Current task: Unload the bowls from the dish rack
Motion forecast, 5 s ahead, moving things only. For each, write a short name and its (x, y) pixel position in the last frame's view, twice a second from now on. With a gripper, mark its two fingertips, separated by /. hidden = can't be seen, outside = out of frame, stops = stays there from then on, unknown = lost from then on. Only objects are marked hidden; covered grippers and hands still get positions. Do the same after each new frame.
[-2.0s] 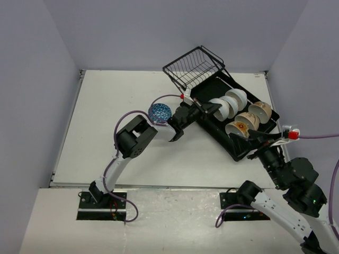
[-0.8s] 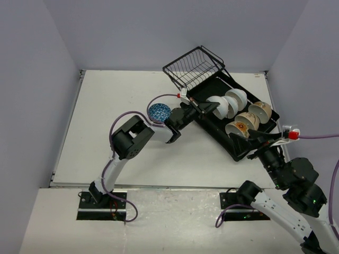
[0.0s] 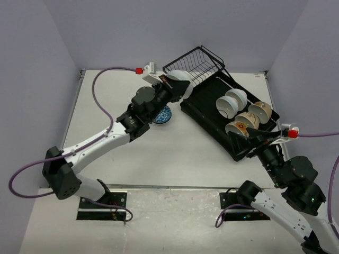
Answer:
white bowl: (181, 84) (124, 114) (122, 129) (124, 123) stops
robot's left gripper: (187, 81)/(187, 81) (133, 110)/(133, 110) (134, 125)/(134, 125) (128, 121)/(137, 118) (146, 102)/(162, 96) (152, 108)/(167, 102) (105, 121)/(124, 116) (106, 128)/(126, 125) stops
robot's right gripper: (228, 130)/(245, 127) (211, 127)/(230, 123) (204, 135)/(222, 129) (200, 135)/(218, 129) (206, 125)/(226, 122) (222, 102)/(244, 99) (220, 103)/(232, 94) (226, 105)/(235, 98) (229, 102)/(233, 99) (234, 102)/(235, 101) (236, 98)/(236, 97)

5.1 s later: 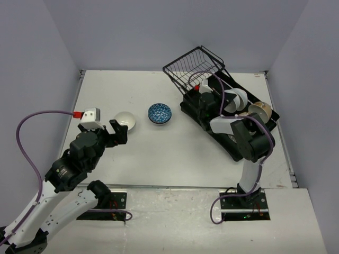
white bowl: (230, 101) (226, 97) hidden (166, 94) (144, 108) (130, 116) (124, 118) (123, 119) stops
robot's left gripper: (107, 127)/(127, 125) (107, 127)/(127, 125) (107, 127)/(127, 125) (98, 127)/(119, 122) (78, 122)/(99, 113) (81, 123)/(102, 114) (84, 122)/(105, 114) stops
robot's right gripper: (236, 95)/(236, 95) (231, 91)/(231, 91) (230, 90)/(230, 89) (209, 89)/(209, 89) (146, 102)/(147, 102) (141, 114)/(142, 114) (135, 113)/(135, 113) (132, 115)/(133, 114) (129, 114)/(133, 112) (133, 115)/(133, 114) (133, 116)/(133, 116)

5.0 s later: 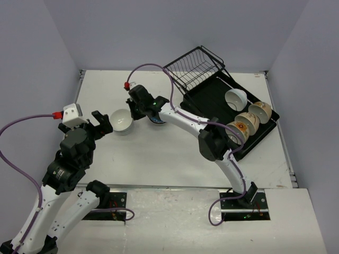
robot's left gripper: (86, 121)/(106, 114) (87, 121)/(108, 114) (109, 118)/(128, 115) (174, 120)/(187, 117) (220, 106)/(230, 99) (230, 100)/(239, 92) (232, 93)/(238, 88) (233, 91)/(236, 89) (234, 92)/(236, 90) (237, 93)/(237, 92) (238, 95)/(238, 95)
robot's right gripper: (132, 116)/(133, 116) (131, 115)/(134, 114) (182, 89)/(194, 86) (228, 110)/(250, 111) (248, 125)/(267, 125) (250, 135)/(266, 132) (248, 138)/(263, 134) (247, 141)/(262, 135) (247, 142)/(262, 136) stops

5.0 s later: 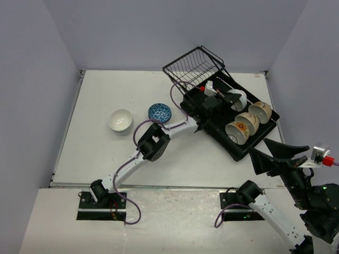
white bowl: (237, 100) (238, 99) (237, 96) (234, 92) (237, 80) (183, 56) (122, 93) (113, 116) (117, 118) stops
robot's left gripper: (238, 95)/(238, 95) (238, 96)/(238, 96) (237, 93)/(237, 93) (235, 90)/(235, 90) (240, 79)/(240, 79) (200, 53)/(200, 53) (131, 88)/(131, 88) (126, 117)/(126, 117) (129, 119)/(129, 119) (130, 119)/(131, 119) (124, 109)/(141, 112)
robot's right gripper: (248, 144)/(263, 137) (248, 144)/(262, 137) (245, 143)/(260, 136) (245, 143)/(260, 135) (251, 140)/(266, 134) (256, 137)/(272, 133) (241, 134)/(258, 128) (226, 136)/(243, 129) (224, 137)/(241, 130) (220, 137)/(237, 129) (216, 135)/(233, 128)

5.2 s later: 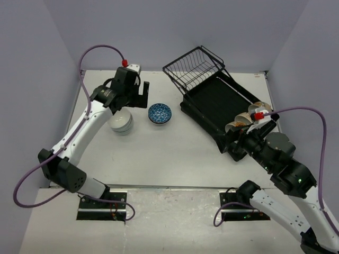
beige bowl with orange flower: (237, 132) (237, 132) (237, 132) (237, 132) (237, 132) (238, 132) (239, 131) (239, 130) (237, 128) (236, 126) (230, 117)
robot's left gripper: (125, 100)/(145, 102) (140, 109)/(156, 105) (191, 132)/(202, 128) (232, 133)/(242, 125) (237, 130)/(242, 125) (238, 127)/(241, 125) (243, 127)/(243, 127) (242, 126)/(242, 126) (240, 125)/(240, 125) (239, 123)/(239, 123) (238, 116)/(239, 116)
robot's right gripper: (213, 133)/(230, 127) (222, 125)/(245, 123) (249, 120)/(271, 125) (264, 125)/(282, 130) (266, 129)/(284, 131) (263, 129)/(282, 131) (265, 131)/(283, 132) (264, 131)/(282, 132) (262, 132)/(280, 132) stops

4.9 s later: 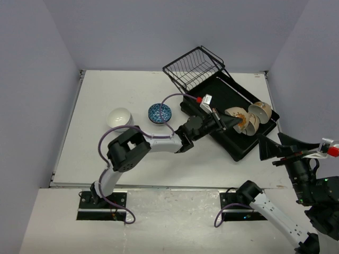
beige bowl with orange flower: (237, 119) (182, 117) (142, 152) stops
robot's left gripper: (240, 118)/(240, 118) (190, 119)/(191, 119) (151, 156)/(151, 157) (147, 154)/(154, 159) (149, 131)/(168, 136) (130, 129)/(150, 131) (119, 135)/(138, 138) (118, 135)/(136, 139) (120, 135)/(138, 140) stops
robot's right gripper: (259, 131)/(277, 131) (253, 126)/(273, 126) (234, 126)/(254, 125) (225, 126)/(246, 123) (222, 123)/(244, 120) (238, 125)/(256, 117) (245, 124)/(257, 117) (252, 122)/(256, 119) (256, 121)/(257, 120) (256, 117)/(257, 116) (257, 111)/(257, 111)

